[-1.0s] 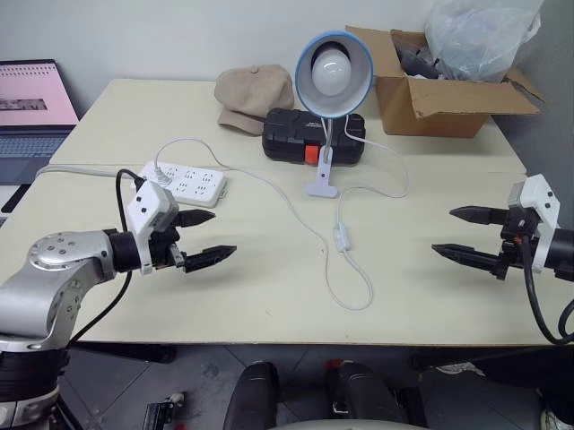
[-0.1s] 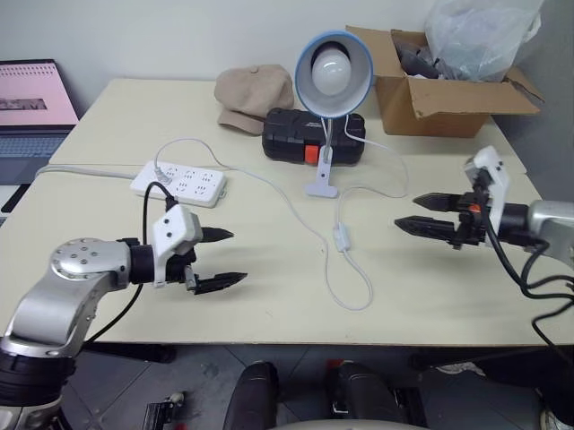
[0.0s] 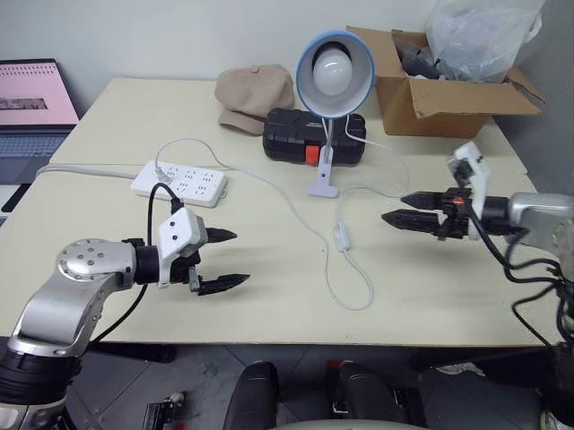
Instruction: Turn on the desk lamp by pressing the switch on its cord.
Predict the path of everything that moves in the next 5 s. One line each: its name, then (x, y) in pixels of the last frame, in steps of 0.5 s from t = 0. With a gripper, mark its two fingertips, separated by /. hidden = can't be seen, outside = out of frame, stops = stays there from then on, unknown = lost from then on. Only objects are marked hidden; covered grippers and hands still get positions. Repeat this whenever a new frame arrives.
white inline cord switch: (342, 236) (342, 236) (342, 236) (340, 237) (336, 232) (333, 209) (331, 213) (328, 216) stops
left gripper: (238, 236)/(250, 275) (247, 240)/(259, 280) (251, 243)/(263, 283) (253, 238)/(265, 278) (263, 221)/(278, 258) (303, 205)/(316, 235) (330, 209)/(342, 232) (333, 211)/(346, 230) (336, 224)/(343, 230) (337, 226)/(344, 231) (333, 222)/(342, 238)
right gripper: (400, 199)/(381, 217) (340, 224)/(333, 225) (330, 227)/(323, 226) (328, 226)/(322, 225) (328, 219)/(324, 218) (326, 193)/(321, 192) (322, 196)/(317, 196) (318, 200)/(315, 201) stops

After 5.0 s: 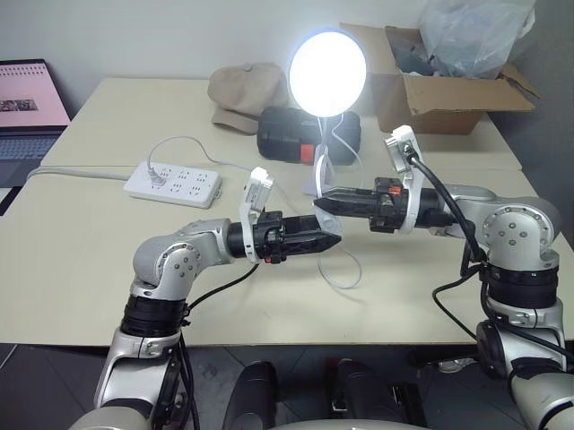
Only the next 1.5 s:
white inline cord switch: (328, 219) (351, 221) (351, 226) (333, 227)
left gripper: (333, 222)/(342, 238) (304, 221)/(312, 265) (281, 219)/(292, 261) (268, 216)/(282, 256)
right gripper: (317, 202)/(313, 202) (343, 204)/(340, 203) (345, 211)/(341, 210) (362, 200)/(346, 213)

